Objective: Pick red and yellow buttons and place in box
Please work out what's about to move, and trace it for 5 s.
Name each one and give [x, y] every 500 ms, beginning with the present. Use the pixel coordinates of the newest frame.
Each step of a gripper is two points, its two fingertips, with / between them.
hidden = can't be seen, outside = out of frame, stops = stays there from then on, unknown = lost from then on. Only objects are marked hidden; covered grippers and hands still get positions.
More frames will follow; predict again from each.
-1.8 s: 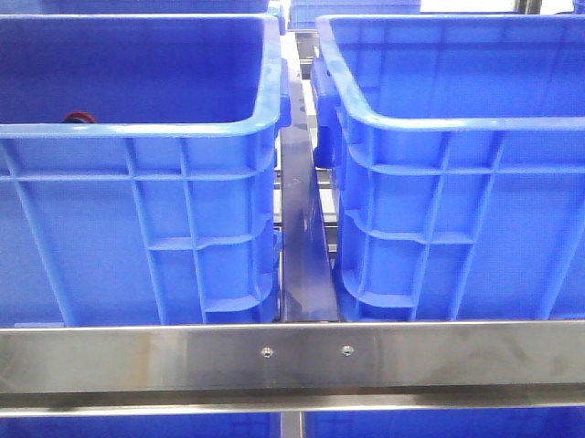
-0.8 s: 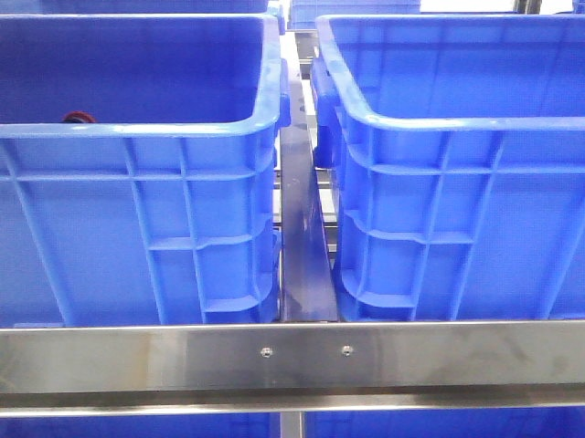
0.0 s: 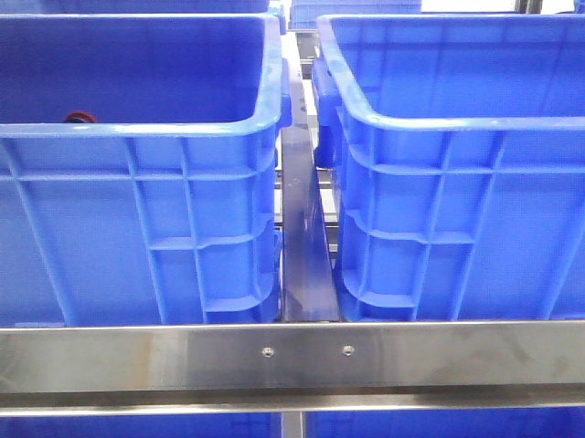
red push button: [77, 126] [77, 126] hidden hidden hidden hidden hidden hidden [82, 7] hidden hidden
left gripper: outside [74, 79]/[0, 84] [76, 95]/[2, 99] [79, 120]/[6, 124] [83, 145]/[9, 149] [84, 158]/[12, 162] [75, 165]/[26, 168] [74, 122]/[40, 125] [81, 47]/[49, 51] outside outside

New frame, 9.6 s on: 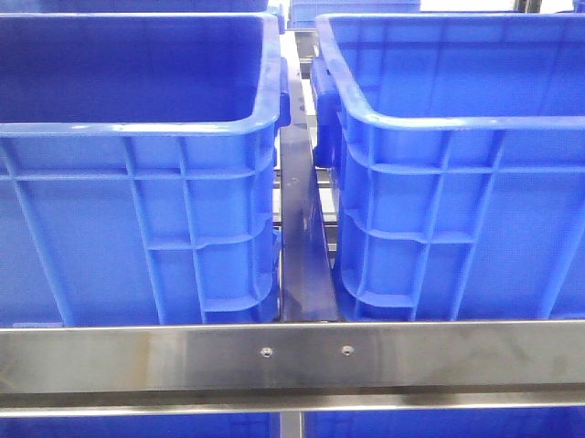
red push button: hidden hidden [452, 42] [430, 87] [417, 125] [424, 130] hidden hidden hidden hidden hidden
right gripper: outside outside [453, 5]/[475, 47] [429, 59]/[450, 97] [411, 104]/[433, 139] [416, 111]/[437, 146] [421, 111]/[451, 159] [439, 71]/[478, 117] [465, 47]/[516, 85] outside outside

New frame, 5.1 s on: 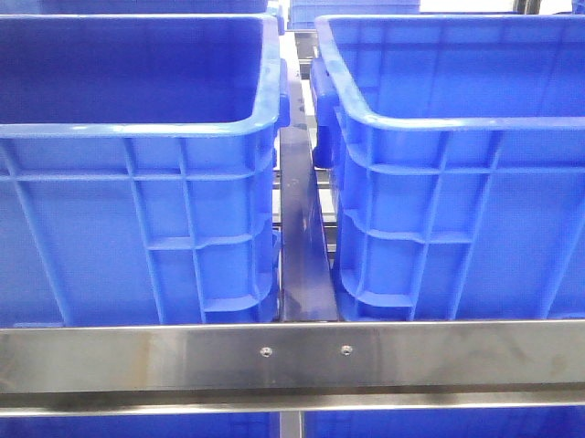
left gripper: outside outside outside outside outside outside [0, 149]/[0, 151] [0, 173]/[0, 176] [0, 180]/[0, 182] [0, 168]/[0, 170] [0, 151]/[0, 153]

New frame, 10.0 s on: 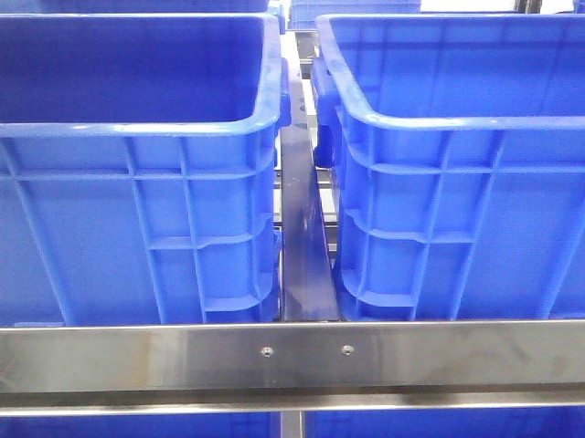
yellow push button: hidden hidden [535, 95] [530, 113] [527, 114] [527, 124] hidden hidden hidden hidden hidden
right gripper: outside outside [516, 75]/[539, 98] [508, 96]/[531, 120] [504, 100]/[526, 123] [504, 109]/[526, 134] [506, 115]/[532, 143] [511, 117]/[541, 152] [517, 111]/[552, 152] [530, 74]/[573, 114] [544, 47]/[583, 87]

